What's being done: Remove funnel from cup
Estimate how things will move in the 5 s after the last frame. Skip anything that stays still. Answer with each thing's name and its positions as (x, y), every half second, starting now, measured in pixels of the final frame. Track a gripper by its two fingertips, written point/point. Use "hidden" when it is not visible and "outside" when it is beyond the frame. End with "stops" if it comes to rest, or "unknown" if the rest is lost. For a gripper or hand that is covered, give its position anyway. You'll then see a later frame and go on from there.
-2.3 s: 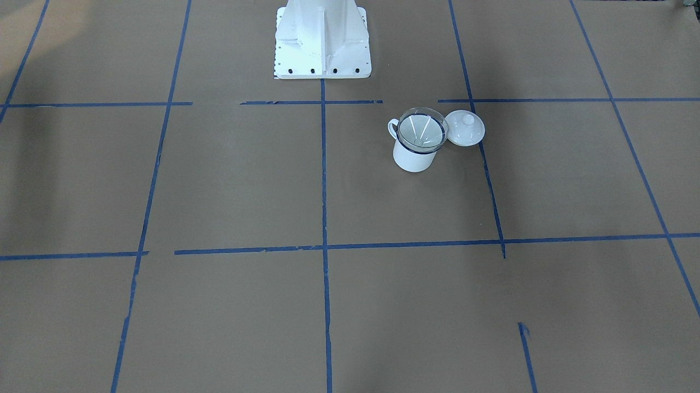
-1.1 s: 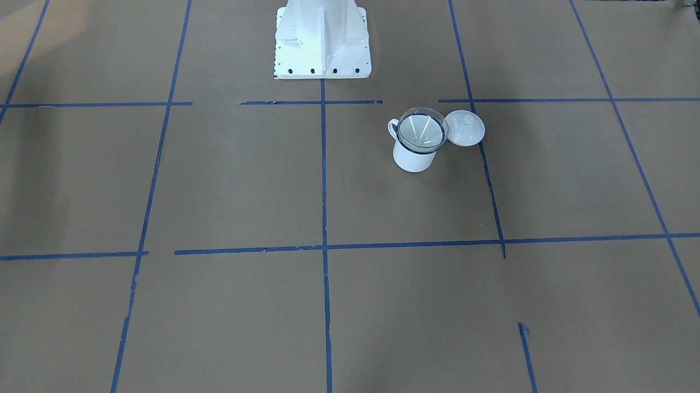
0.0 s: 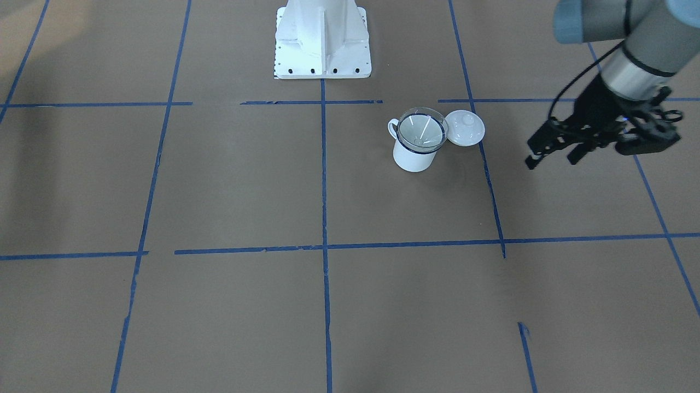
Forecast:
clear plastic funnel: (420, 134) (420, 134) (420, 134) (420, 134) (422, 132) (425, 127) (446, 175) (470, 231) (471, 272) (457, 298) (450, 299)
robot's left gripper: (573, 163)/(534, 167) (461, 145)/(424, 157) (427, 132)/(392, 143) (415, 135)/(394, 142) (406, 137)/(398, 140) (404, 133)/(403, 134) (436, 135)/(434, 136) (467, 214)/(467, 215) (471, 301)/(471, 302) (454, 304)/(453, 306) (457, 295)/(449, 307)

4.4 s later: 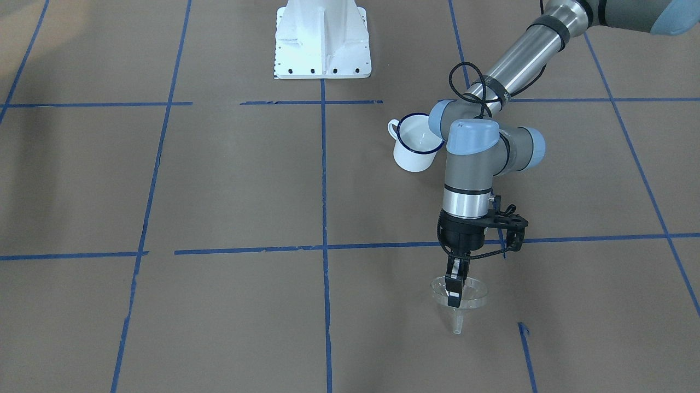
robot's left gripper: (455, 305)/(455, 306) (455, 298)/(449, 308) (487, 248)/(464, 263) (537, 178)/(498, 186) (539, 136)/(497, 135) (499, 122)/(462, 122) (497, 120)/(463, 119) (489, 118)/(459, 118) (481, 120)/(456, 119) (479, 122)/(457, 122) (473, 123)/(461, 122)

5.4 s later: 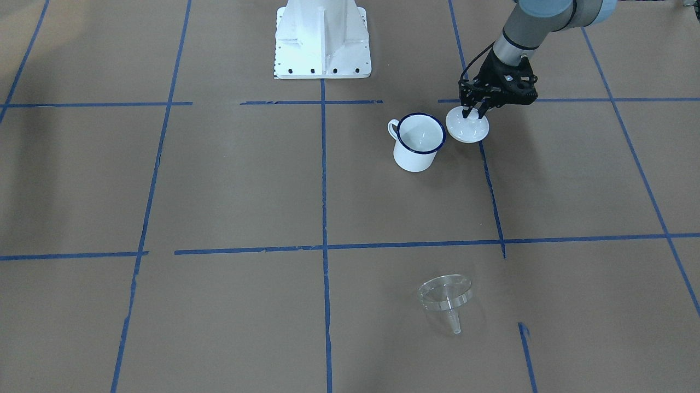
white round lid: (467, 124) (461, 102) (454, 90) (441, 109) (429, 127) (428, 132) (431, 131) (425, 128) stops
robot's left gripper: (477, 118)/(464, 118) (492, 78)/(478, 77) (453, 86)/(438, 86) (432, 118)/(417, 118) (435, 124)/(420, 124) (435, 124)/(420, 125) (440, 124)/(425, 125) (435, 121)/(420, 121) stops

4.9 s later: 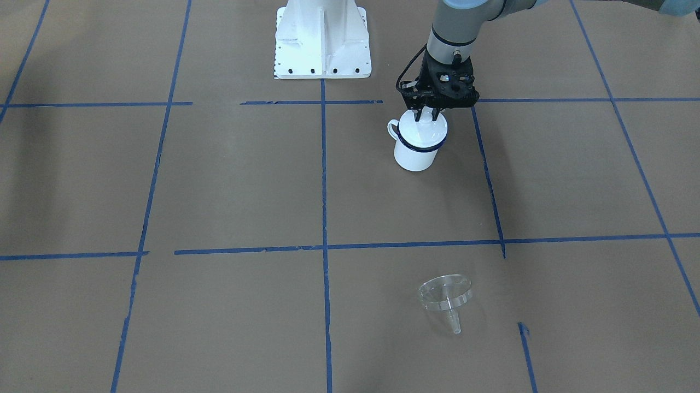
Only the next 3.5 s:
robot's left gripper: (432, 121)/(418, 121) (432, 122)/(418, 122) (432, 124)/(415, 124) (453, 123)/(414, 124) (562, 141)/(516, 136) outside/(664, 129) outside outside

